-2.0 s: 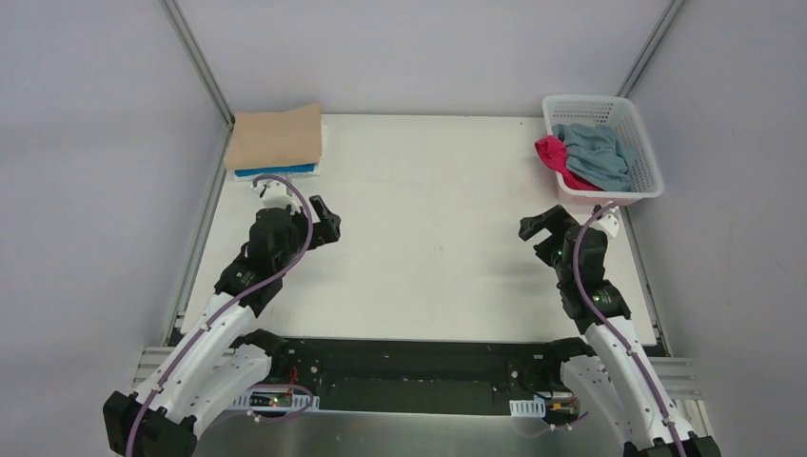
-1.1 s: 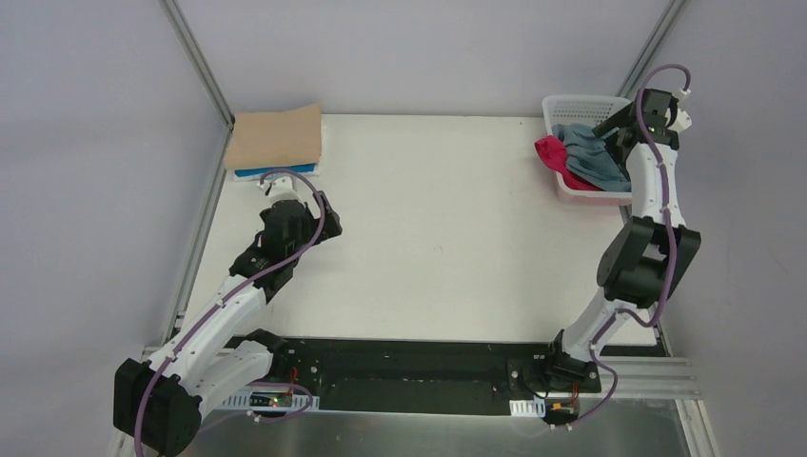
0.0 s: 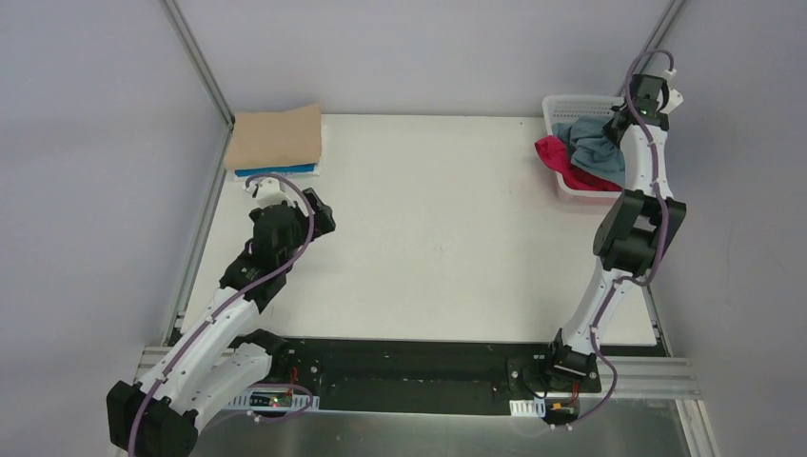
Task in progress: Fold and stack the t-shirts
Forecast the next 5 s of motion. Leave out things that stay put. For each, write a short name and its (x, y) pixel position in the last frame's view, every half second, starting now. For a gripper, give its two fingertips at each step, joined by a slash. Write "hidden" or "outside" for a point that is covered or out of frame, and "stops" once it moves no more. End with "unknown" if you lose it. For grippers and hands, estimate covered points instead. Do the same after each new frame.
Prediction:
blue-grey t-shirt: (596, 149) (606, 113) (603, 101) (592, 149) (591, 150) (591, 150) (591, 150) (591, 142) (593, 122) (582, 92) (513, 83)
red t-shirt: (576, 167) (593, 166) (599, 165) (595, 174) (595, 174) (595, 174) (595, 174) (594, 173) (592, 171) (582, 170) (565, 171)
robot's right gripper: (616, 139)/(617, 139) (661, 53)/(662, 54) (642, 57)/(643, 58) (610, 127)/(629, 143) (584, 101)/(620, 117) (559, 136)/(586, 145) (569, 140)/(578, 144) (577, 131)/(577, 132) (614, 69)/(615, 69) outside outside

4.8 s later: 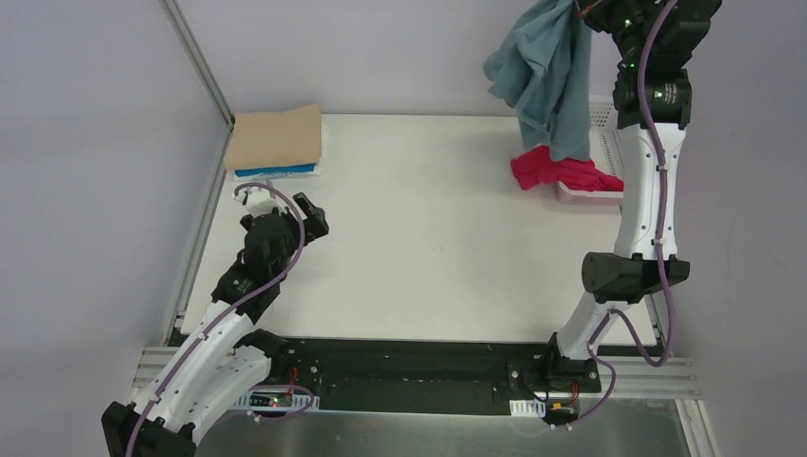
blue-grey t-shirt: (546, 73) (442, 103) (390, 195) (419, 226) (420, 227) (420, 227) (420, 222) (417, 186) (415, 166) (409, 153) (408, 142)
robot's left gripper: (284, 222)/(320, 209) (282, 223)/(317, 209) (277, 232)/(311, 217) (291, 239)/(326, 223) (333, 228)/(360, 213) (361, 223)/(362, 222) (358, 217)/(359, 217) (329, 145)/(330, 145) (281, 108)/(283, 108) (268, 77)/(269, 76) (289, 63)/(290, 63)
robot's right gripper: outside (468, 6)/(468, 6) (416, 146)/(416, 146) (490, 210)/(524, 217) (493, 226)/(524, 242) (484, 236)/(511, 254) (482, 239)/(482, 239) (512, 167)/(513, 167) (548, 132)/(548, 132) (532, 116)/(533, 116) (531, 73)/(532, 73)

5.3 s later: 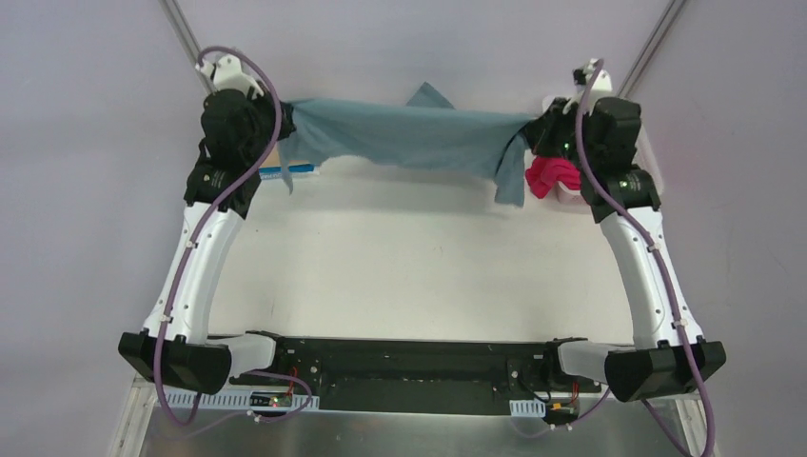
blue-grey t-shirt: (411, 138) (416, 212) (417, 216) (418, 217) (427, 236) (446, 279) stops
robot's left gripper: (286, 104)/(288, 104) (300, 210)/(301, 210) (278, 232)/(311, 212) (275, 233)/(307, 211) (276, 239)/(308, 216) (303, 206)/(332, 186) (320, 215)/(336, 205) (320, 200)/(321, 199) (329, 201)/(330, 201) stops
robot's right gripper: (524, 127)/(524, 127) (492, 249)/(495, 250) (490, 235)/(523, 246) (430, 206)/(460, 215) (443, 265)/(475, 271) (441, 284)/(476, 283) (481, 229)/(517, 241) (487, 187)/(520, 201) (483, 167)/(511, 177) (486, 177)/(506, 183) (488, 182)/(497, 183)

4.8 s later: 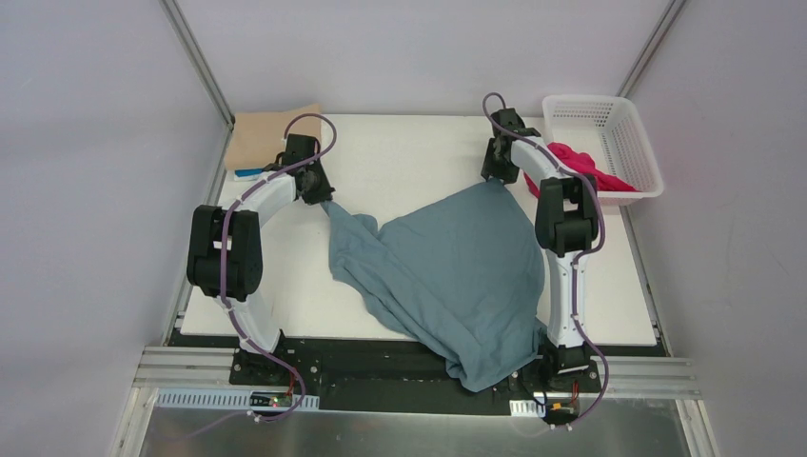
blue-grey t-shirt: (446, 279) (445, 280) (444, 244) (424, 169) (402, 201) (397, 224) (404, 253) (419, 246) stops
robot's left gripper: (330, 196)/(331, 196) (331, 195)/(332, 195) (318, 143)/(319, 142) (267, 89)/(269, 89) (161, 89)/(164, 90) (153, 41)/(155, 42) (304, 87)/(305, 87) (333, 123)/(334, 123) (344, 114)/(345, 114) (329, 112)/(359, 111) (341, 128)/(373, 122)
robot's right gripper: (488, 180)/(503, 183) (490, 185)/(490, 185) (521, 131)/(521, 131) (587, 95)/(587, 95) (668, 114)/(669, 114) (680, 109)/(680, 109) (556, 141)/(557, 141) (542, 158)/(543, 158) (538, 144)/(538, 145) (519, 140)/(545, 149) (470, 153)/(503, 161)

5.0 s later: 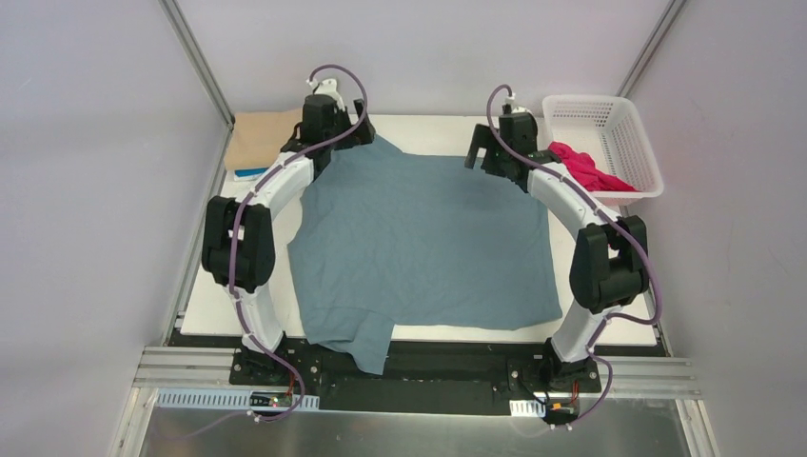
blue-grey t-shirt: (420, 241) (420, 241) (421, 234) (421, 224) (421, 222) stops
robot's left gripper: (340, 135)/(372, 129) (317, 191)/(347, 180) (317, 183)/(346, 170) (319, 173)/(347, 159) (322, 195)/(352, 181) (329, 210)/(359, 197) (327, 199)/(357, 187) (327, 236)/(361, 222) (309, 331)/(336, 313) (316, 323)/(331, 314) (328, 318)/(329, 317)
robot's right gripper: (469, 160)/(502, 168) (488, 200)/(518, 213) (497, 189)/(525, 205) (497, 175)/(525, 191) (493, 190)/(522, 206) (495, 211)/(524, 227) (499, 199)/(527, 216) (506, 210)/(536, 231) (516, 227)/(543, 253) (519, 230)/(546, 255) (543, 261)/(563, 294)

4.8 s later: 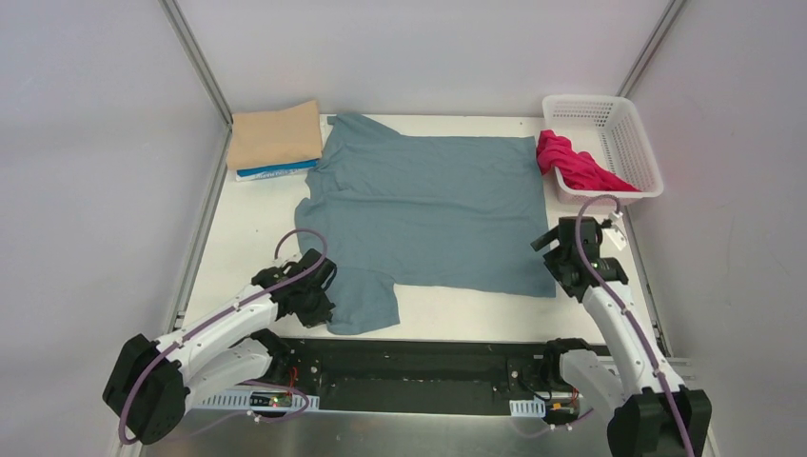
robot's left gripper: (327, 318)/(328, 317) (329, 316)/(330, 315) (331, 329)/(332, 328) (326, 335)/(327, 334) (352, 287)/(353, 287) (346, 239)/(347, 239) (335, 212)/(336, 211) (327, 194)/(328, 193) (328, 188)/(329, 187) (311, 185)/(339, 168) (320, 211)/(350, 193)
robot's right gripper: (540, 247)/(563, 277) (537, 277)/(549, 297) (540, 288)/(540, 289) (538, 303)/(539, 304) (535, 281)/(535, 282) (534, 254)/(535, 254) (541, 241)/(541, 241) (539, 235)/(540, 235) (538, 231)/(539, 232) (534, 214)/(551, 233) (502, 219)/(530, 241)

